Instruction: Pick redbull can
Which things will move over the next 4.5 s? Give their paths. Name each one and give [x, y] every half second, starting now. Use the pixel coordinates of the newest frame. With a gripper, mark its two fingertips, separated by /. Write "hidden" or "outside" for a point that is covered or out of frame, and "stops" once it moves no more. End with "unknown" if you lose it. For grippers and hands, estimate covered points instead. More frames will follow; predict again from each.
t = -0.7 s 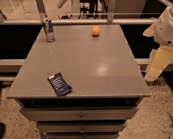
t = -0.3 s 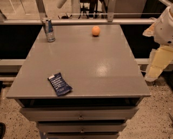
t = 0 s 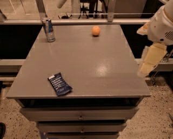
robot gripper with yellow fingers: [140, 76]/[137, 32] [113, 61]/[115, 26] [96, 53]/[101, 20] [86, 49]/[92, 18] [79, 50]/[86, 20] [72, 46]/[80, 19] [65, 42]/[74, 19] [56, 38]/[67, 19] [49, 36]/[59, 19] [42, 36]/[52, 20]

